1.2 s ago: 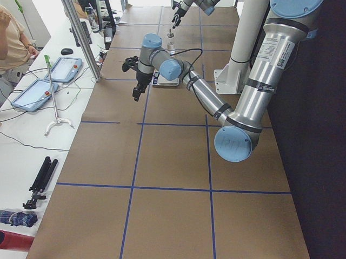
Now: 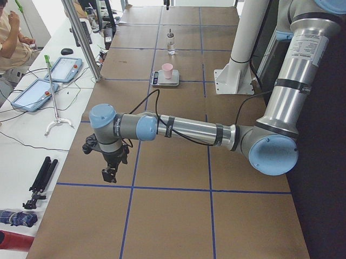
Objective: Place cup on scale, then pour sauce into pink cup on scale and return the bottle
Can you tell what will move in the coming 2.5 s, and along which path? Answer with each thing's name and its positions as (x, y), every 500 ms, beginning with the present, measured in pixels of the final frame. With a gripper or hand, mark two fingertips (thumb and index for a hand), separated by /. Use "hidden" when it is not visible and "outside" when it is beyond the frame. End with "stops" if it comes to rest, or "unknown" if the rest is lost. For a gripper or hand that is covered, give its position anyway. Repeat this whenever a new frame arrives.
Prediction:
human hand on the left: (9, 16)/(11, 11) (25, 33)/(29, 33) (30, 39)/(35, 41) stops
robot's left gripper: (116, 181)/(126, 165) (140, 188)/(147, 170) (140, 181)/(147, 163) (138, 182)/(146, 164) (136, 185)/(143, 167) (133, 186)/(140, 168)

